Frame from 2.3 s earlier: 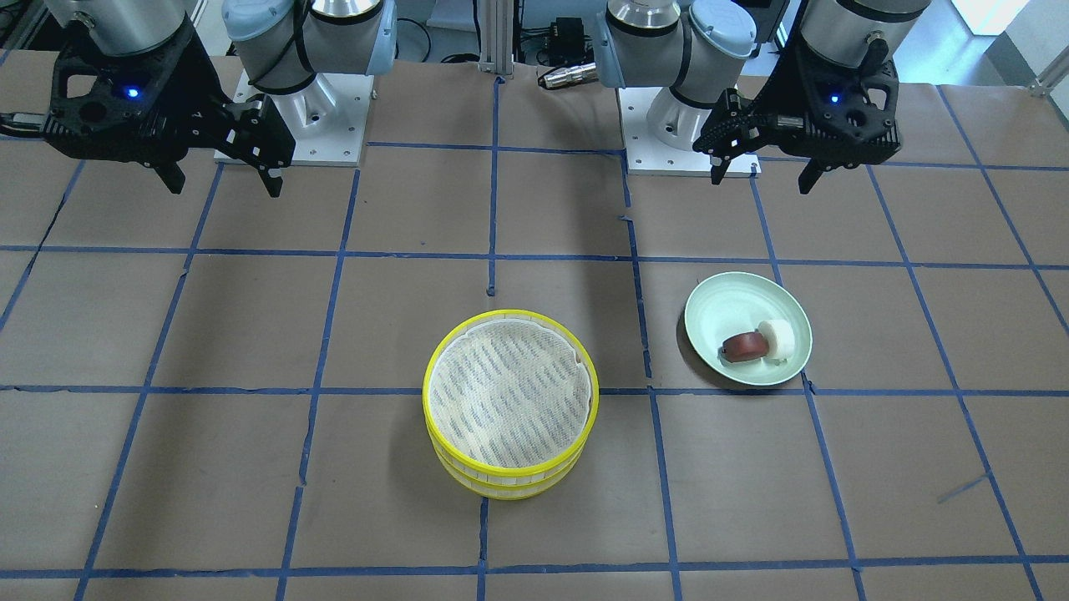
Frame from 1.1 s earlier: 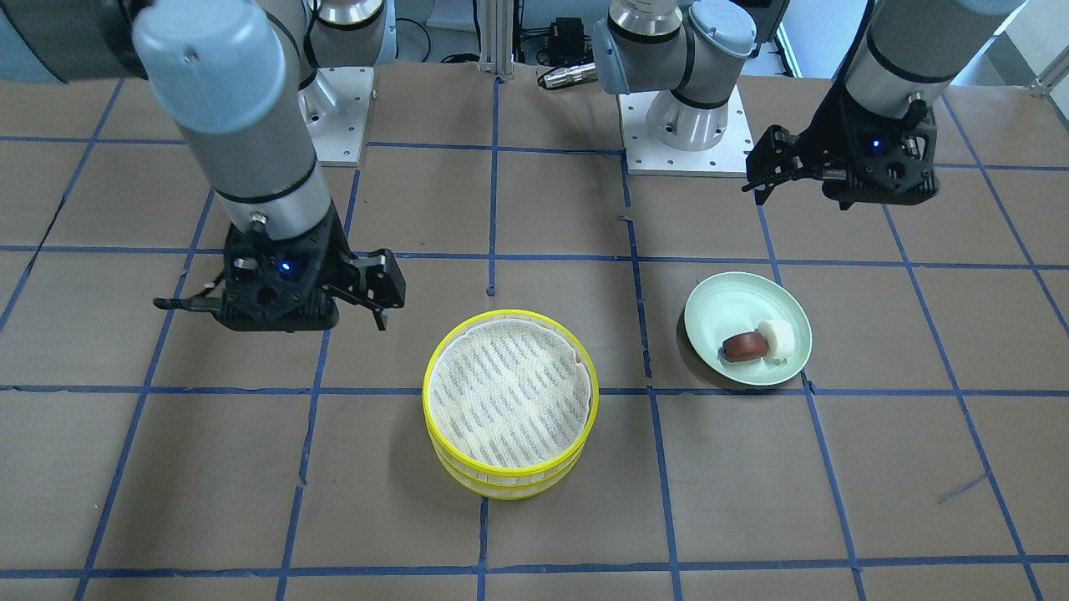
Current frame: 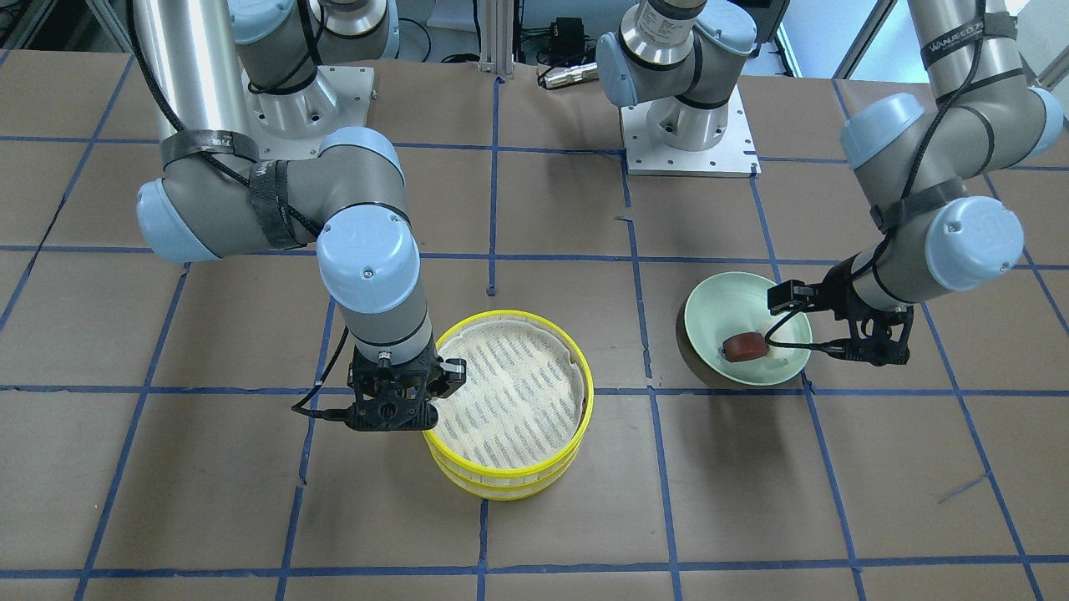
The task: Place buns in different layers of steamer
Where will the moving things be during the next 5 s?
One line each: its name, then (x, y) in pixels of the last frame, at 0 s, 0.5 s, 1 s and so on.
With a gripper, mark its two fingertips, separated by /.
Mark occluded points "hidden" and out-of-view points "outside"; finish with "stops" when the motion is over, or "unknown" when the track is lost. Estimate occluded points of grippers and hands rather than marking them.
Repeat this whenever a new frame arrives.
yellow-rimmed steamer layer: (508, 397) (462, 382) (416, 366) (319, 311) (223, 256) (200, 241) (203, 240) (206, 239) (217, 246) (232, 258) (329, 310)
white bun: (777, 341) (777, 341) (777, 341) (779, 343) (781, 345) (791, 342) (726, 351) (594, 391) (527, 423) (497, 450) hidden
robot's left gripper: (833, 313)/(774, 309) (832, 332)/(775, 329) (824, 334)/(769, 331) (800, 332)/(774, 330) (790, 331)/(775, 329) (810, 333)/(807, 333) (729, 323)/(726, 323) (576, 365)/(573, 364) (545, 398)/(523, 396) (592, 382)/(525, 376) (723, 321)/(649, 314)
robot's right gripper: (431, 401)/(405, 401) (415, 394)/(408, 394) (328, 362)/(321, 362) (177, 305)/(169, 305) (94, 240)/(86, 239) (91, 233)/(83, 233) (97, 235)/(89, 235) (101, 235)/(92, 235) (101, 236)/(93, 235) (113, 242)/(105, 242) (233, 303)/(226, 303)

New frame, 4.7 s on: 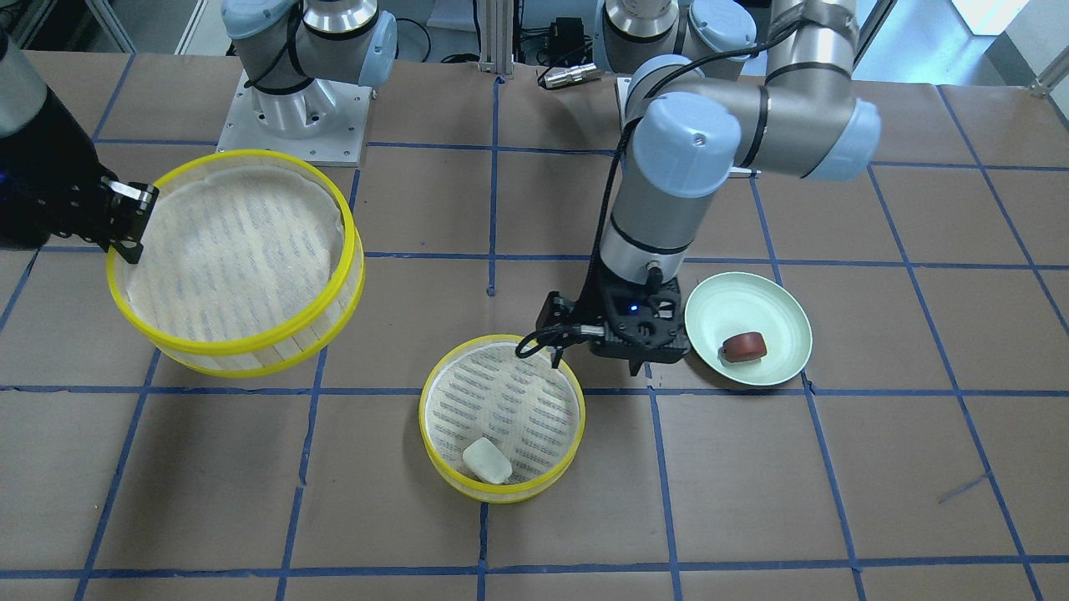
yellow-rimmed steamer layer: (237, 262) (379, 336) (481, 390) (492, 398) (498, 400) stops
robot's left gripper: (630, 369)/(559, 362) (771, 287)/(694, 278) (809, 212)/(730, 201) (801, 209)/(724, 198) (798, 209)/(721, 198) stops
robot's right gripper: (139, 256)/(130, 256) (294, 333)/(287, 333) (398, 377)/(392, 376) (410, 390)/(404, 390) (418, 391)/(412, 390) (421, 390)/(415, 389) (421, 388)/(415, 388) (421, 388)/(415, 387) (427, 390)/(407, 387) (381, 370)/(313, 363) (279, 209)/(191, 208)

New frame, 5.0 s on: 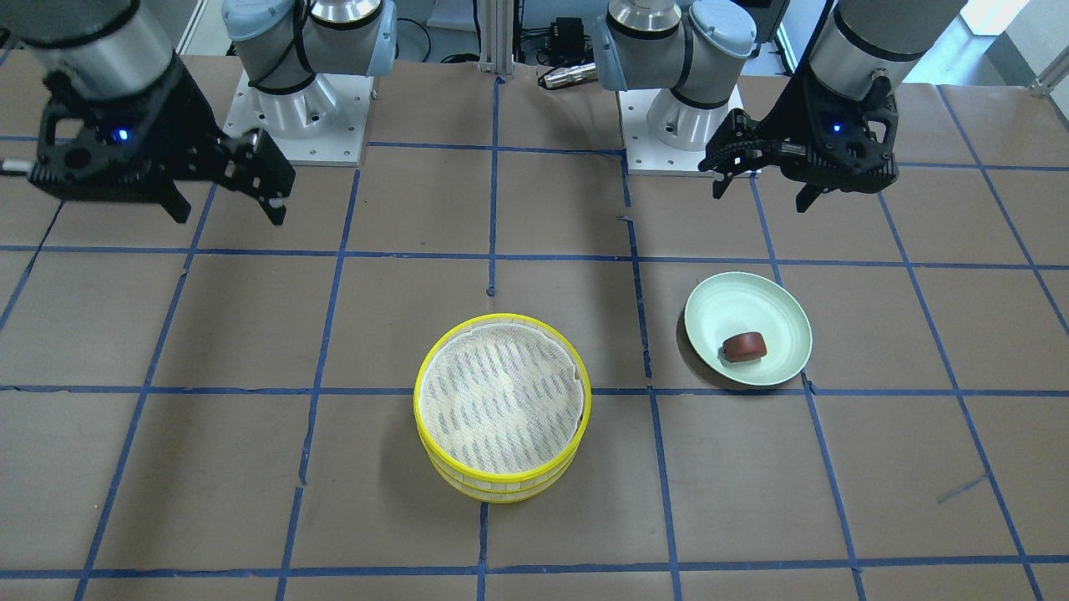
brown bun: (743, 347) (743, 347) (743, 347) (743, 347) (742, 348) (702, 355) (662, 362) (605, 383) (537, 415) (560, 401) (546, 386)
robot's left gripper: (793, 206)/(718, 194) (803, 214)/(729, 202) (798, 285)/(735, 275) (791, 338)/(735, 330) (767, 345)/(726, 339) (765, 360)/(755, 359) (695, 343)/(686, 342) (569, 407)/(562, 405) (546, 411)/(509, 404) (586, 391)/(515, 379) (661, 363)/(588, 355)
robot's right gripper: (281, 222)/(194, 220) (293, 176)/(205, 177) (291, 186)/(200, 188) (288, 187)/(196, 188) stops

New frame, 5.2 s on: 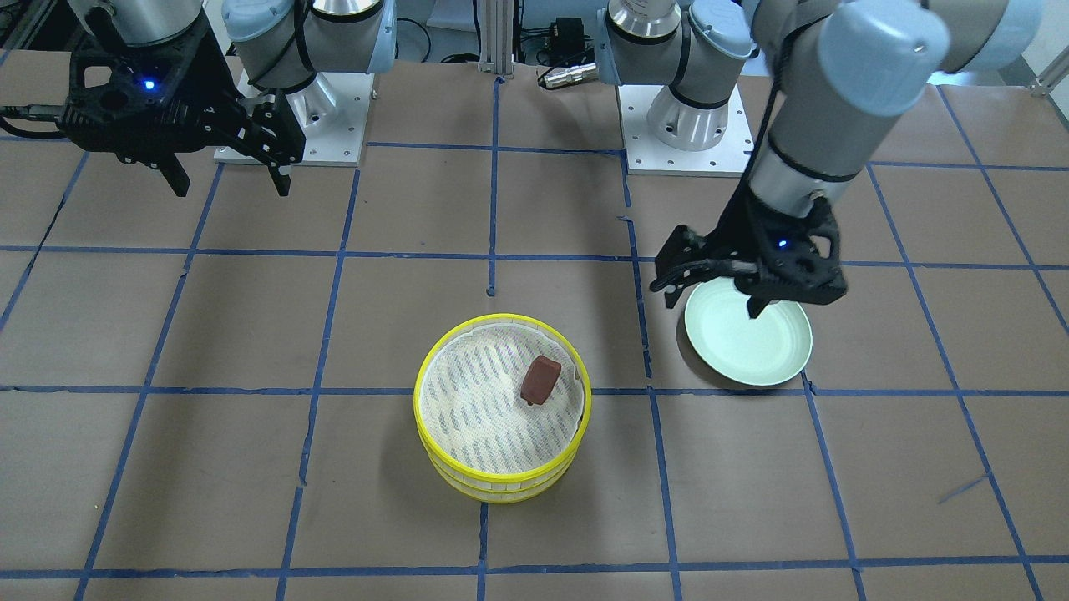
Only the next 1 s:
robot's left gripper: (739, 314)/(665, 306) (825, 207)/(748, 204) (819, 192)/(741, 187)

